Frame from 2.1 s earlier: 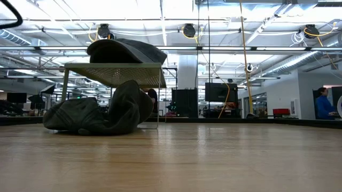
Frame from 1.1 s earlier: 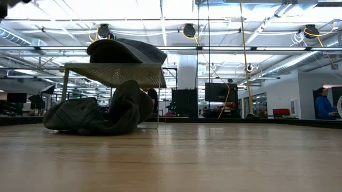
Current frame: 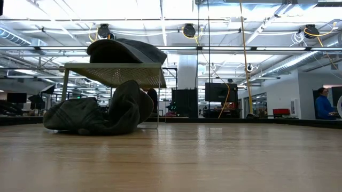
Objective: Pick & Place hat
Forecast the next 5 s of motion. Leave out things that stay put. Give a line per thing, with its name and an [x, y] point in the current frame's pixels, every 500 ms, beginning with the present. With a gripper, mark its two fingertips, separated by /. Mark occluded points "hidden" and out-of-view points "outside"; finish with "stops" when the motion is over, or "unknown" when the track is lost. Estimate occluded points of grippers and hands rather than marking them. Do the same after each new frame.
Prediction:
dark baseball cap: hidden [130, 1] [138, 4] [143, 6] [156, 4] [168, 3] [169, 3] [186, 6] [188, 12] [184, 13] [184, 13]
robot's right gripper: outside outside outside outside outside outside outside outside [205, 4]/[205, 4] [201, 6]/[201, 6] [202, 7]/[202, 7]

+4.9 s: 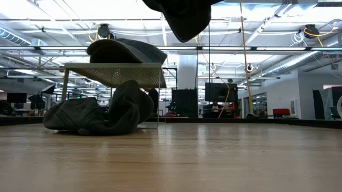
dark baseball cap: [184, 13] [185, 13] [181, 14] [162, 12] [150, 14] [147, 24] [139, 36] [141, 44] [139, 47] [133, 49] [130, 50]
robot's left gripper: outside outside outside outside outside outside [143, 22]/[144, 22] [146, 35]/[146, 36] [145, 41]/[145, 41] [141, 42]/[142, 42] [135, 45]/[135, 45]
robot's right gripper: [201, 6]/[201, 6] [202, 7]/[202, 7] [202, 5]/[202, 5] outside outside outside outside outside outside outside outside

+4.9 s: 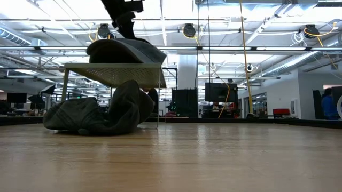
robot's left gripper: [136, 45]/[136, 45] [133, 45]/[133, 45] [133, 62]/[134, 62] [136, 54]/[138, 54] [134, 45]/[136, 42] [126, 26]/[133, 14] outside outside outside outside/[25, 77] [36, 113]/[69, 106]

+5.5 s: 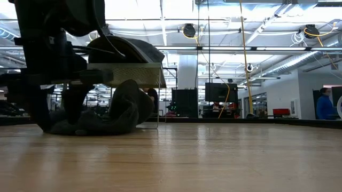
dark gray baseball cap: [103, 113] [91, 114] [77, 109] [64, 105] [75, 105] [98, 106] [125, 107] [151, 108] [150, 116] [148, 122] [167, 102]
robot's left gripper: [42, 134]/[69, 133] [28, 140]/[30, 140] outside outside [9, 143]/[8, 143] [71, 132]/[71, 132] [102, 125]/[103, 125] [105, 124]/[105, 124] [109, 122]/[110, 121] [82, 129]/[83, 126] [56, 68]/[55, 58]
robot's right gripper: outside outside outside outside/[218, 13] [232, 47]/[240, 65] [240, 74]/[251, 90] [229, 99]/[243, 116] [230, 122]/[249, 139] [223, 116]/[240, 132] [227, 110]/[228, 111] [243, 80]/[244, 81]

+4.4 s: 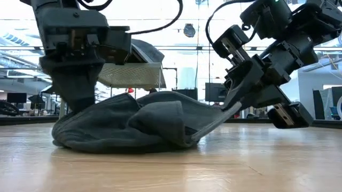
dark gray baseball cap: [143, 124] [165, 109] [173, 69] [170, 19] hidden hidden hidden hidden hidden hidden hidden
robot's left gripper: [95, 127]/[96, 125] [62, 81]/[62, 72] [25, 34]/[21, 18] outside outside outside outside outside outside outside outside
robot's right gripper: [227, 116]/[228, 118] [240, 88]/[241, 89] [247, 40]/[247, 41] [239, 1]/[239, 2] outside outside outside outside outside outside outside

